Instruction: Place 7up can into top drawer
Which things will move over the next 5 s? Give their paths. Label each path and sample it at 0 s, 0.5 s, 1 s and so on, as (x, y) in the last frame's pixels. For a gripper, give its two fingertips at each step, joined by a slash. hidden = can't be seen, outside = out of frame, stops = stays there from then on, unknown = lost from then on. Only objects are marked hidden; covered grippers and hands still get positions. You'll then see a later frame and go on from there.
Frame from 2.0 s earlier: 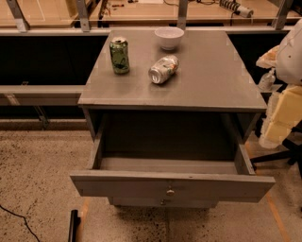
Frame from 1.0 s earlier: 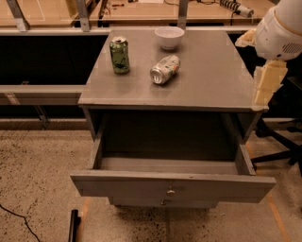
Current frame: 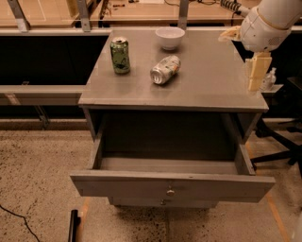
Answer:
silver 7up can: (165, 69) (165, 69) (165, 69) (165, 69) (165, 69) (165, 69) (165, 69) (165, 69) (165, 69) (167, 70) (172, 70)
robot gripper: (219, 39)/(252, 93) (212, 35)/(247, 85) (202, 31)/(241, 79) (191, 29)/(232, 74) (180, 34)/(223, 73) (168, 44)/(212, 75) (161, 49)/(203, 76) (156, 52)/(195, 76) (159, 60)/(181, 75) (162, 62)/(178, 76) (168, 62)/(182, 77)

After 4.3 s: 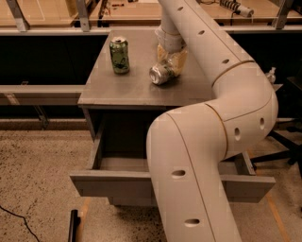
silver 7up can: (166, 70) (170, 70) (184, 72) (202, 75) (220, 78) (219, 95) (218, 112) (212, 130) (199, 134) (193, 137) (192, 144)
robot gripper: (160, 62)/(176, 75) (166, 62)/(181, 77) (181, 64)/(194, 80) (200, 67)/(212, 85) (219, 70)/(229, 90) (219, 87)/(227, 108) (218, 103)/(226, 126) (214, 121)/(221, 144) (201, 126)/(208, 146) (196, 128)/(201, 149) (195, 134)/(200, 155)

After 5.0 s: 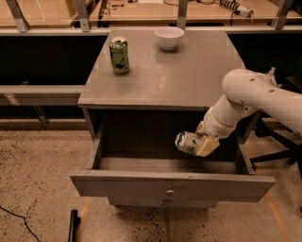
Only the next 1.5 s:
silver 7up can: (192, 144) (194, 153) stops
robot gripper: (195, 134)/(200, 155) (200, 127)/(206, 164) (209, 120)/(215, 167) (220, 117)/(221, 141)

